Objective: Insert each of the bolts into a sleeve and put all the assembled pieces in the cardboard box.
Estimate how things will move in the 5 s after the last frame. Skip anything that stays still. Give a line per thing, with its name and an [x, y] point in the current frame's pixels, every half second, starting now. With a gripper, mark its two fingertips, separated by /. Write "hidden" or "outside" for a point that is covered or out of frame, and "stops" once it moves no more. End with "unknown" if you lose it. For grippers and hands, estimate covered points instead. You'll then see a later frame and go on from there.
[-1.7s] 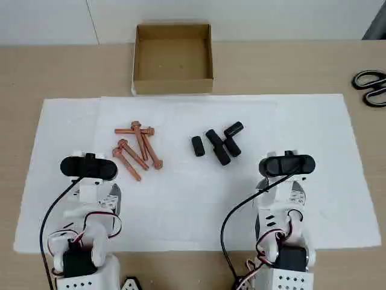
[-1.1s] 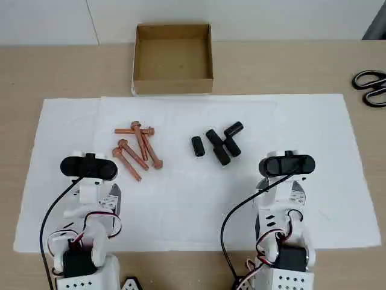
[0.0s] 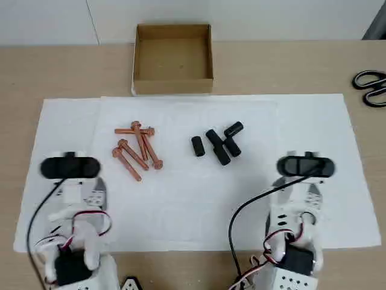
black sleeve: [232, 147] [232, 147] [232, 147] [232, 147] [233, 147] [232, 149] [237, 148] [243, 146] [250, 148] [255, 149] [255, 149]
black sleeve: [222, 155] [222, 155] [222, 155] [222, 155] [222, 155] [214, 159] [211, 162] [208, 164] stops
left gripper: [79, 167]/[85, 167] [74, 159]/[84, 159] [70, 151]/[83, 150] [67, 145]/[84, 144] [68, 146]/[91, 146] stops
right gripper: [297, 165]/[303, 165] [281, 159]/[286, 153] [264, 153]/[269, 142] [247, 149]/[251, 133] [226, 152]/[233, 134] [223, 153]/[232, 133] [230, 153]/[239, 134] [238, 152]/[246, 135] [246, 155]/[253, 138] [251, 158]/[259, 140] [251, 157]/[258, 142]

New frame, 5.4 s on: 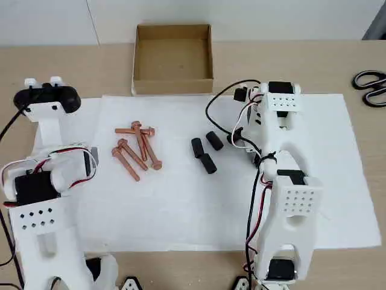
copper bolt: [139, 140] [140, 140] [140, 140] [140, 140] [136, 141] [138, 136] [128, 137] [105, 159] [104, 175] [106, 179] [104, 170]
left gripper: [68, 146]/[92, 147] [87, 143]/[110, 143] [106, 140]/[127, 138] [125, 137]/[145, 134] [128, 134]/[140, 133] [133, 127]/[141, 127] [124, 127]/[132, 127] [101, 149]/[109, 149] [100, 164]/[109, 164] [102, 168]/[110, 168] [100, 159]/[109, 159]
right gripper: [252, 156]/[258, 143] [254, 152]/[261, 140] [257, 149]/[263, 137] [260, 146]/[266, 135] [260, 146]/[266, 135] [260, 146]/[266, 135] [260, 146]/[266, 135] [260, 146]/[266, 135] [260, 146]/[266, 135] [260, 146]/[266, 135] [262, 142]/[269, 132]

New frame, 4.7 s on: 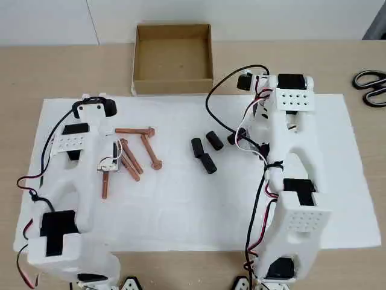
copper bolt: [106, 179] [103, 164] [100, 149] [101, 128] [108, 130] [111, 143] [137, 132] [169, 115] [181, 122] [192, 129] [195, 131]
black sleeve: hidden hidden hidden hidden [253, 144] [251, 157] [235, 161] [215, 163] [211, 163] [208, 163] [208, 163]
left gripper: [102, 168]/[110, 168] [99, 153]/[107, 153] [96, 138]/[104, 138] [96, 119]/[105, 119] [102, 121]/[113, 121] [105, 135]/[116, 135] [131, 124]/[142, 123] [164, 106]/[175, 105] [175, 113]/[186, 113] [187, 119]/[197, 120] [189, 121]/[200, 122]
right gripper: [260, 146]/[266, 135] [263, 139]/[270, 130] [266, 133]/[275, 125] [262, 130]/[273, 123] [249, 146]/[261, 140] [244, 159]/[257, 154] [228, 164]/[241, 158] [208, 167]/[221, 161] [205, 167]/[218, 160] [203, 167]/[215, 160] [202, 167]/[215, 160]

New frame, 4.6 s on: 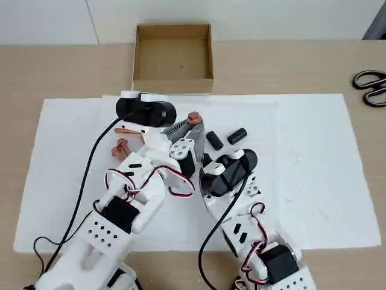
copper bolt: [194, 130] [195, 131] [196, 132] [197, 133] [199, 135] [202, 137] [203, 139] [204, 142] [204, 144] [206, 148] [206, 151]
left gripper: [189, 121]/[200, 122] [189, 121]/[200, 122] [188, 122]/[200, 122] [189, 122]/[200, 123] [190, 123]/[202, 124] [192, 124]/[204, 125] [193, 126]/[205, 127] [197, 130]/[209, 131] [197, 131]/[209, 133] [200, 135]/[212, 138] [199, 140]/[212, 143]

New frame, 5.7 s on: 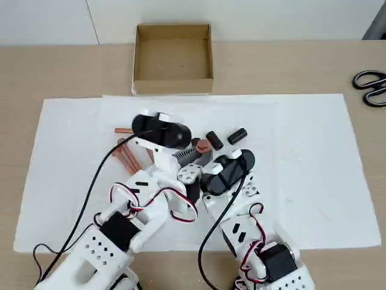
copper bolt: [204, 159] [205, 167] [205, 168] [208, 172] [208, 173] [208, 173] hidden hidden [219, 97] [197, 38] hidden
black sleeve: hidden hidden hidden hidden hidden hidden hidden hidden [219, 99] [196, 41] [191, 49]
left gripper: [197, 149]/[209, 152] [198, 158]/[210, 161] [198, 160]/[210, 165] [196, 164]/[220, 175] [179, 159]/[207, 166] [152, 148]/[184, 150] [102, 160]/[136, 156] [64, 177]/[99, 171] [68, 180]/[102, 174] [67, 178]/[100, 171] [66, 177]/[100, 171]
right gripper: [201, 170]/[213, 163] [201, 172]/[213, 165] [201, 172]/[213, 166] [202, 174]/[214, 168] [202, 174]/[214, 168] [202, 174]/[214, 168] [205, 172]/[218, 166] [213, 153]/[225, 147] [214, 102]/[226, 97] [191, 45]/[201, 40] [186, 53]/[197, 49]

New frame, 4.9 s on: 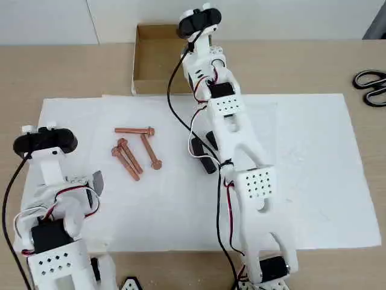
black sleeve: [191, 48] [190, 53] hidden [198, 70] stops
black sleeve: [208, 164] [208, 164] [208, 164] [208, 164] [208, 164] [208, 164] [208, 164] [208, 164] [204, 166] [199, 169] [199, 169]
left gripper: [66, 177]/[100, 171] [66, 177]/[100, 171] [66, 177]/[100, 171] [66, 177]/[100, 171] [67, 178]/[100, 172] [68, 179]/[101, 173] [70, 181]/[102, 173] [73, 182]/[104, 173] stops
right gripper: [186, 51]/[197, 47] [185, 55]/[200, 50] [192, 45]/[214, 39] [208, 29]/[236, 23] [220, 56]/[248, 49] [231, 110]/[255, 101] [225, 139]/[245, 128] [207, 152]/[222, 136] [197, 157]/[210, 140] [190, 154]/[200, 137] [184, 149]/[191, 131]

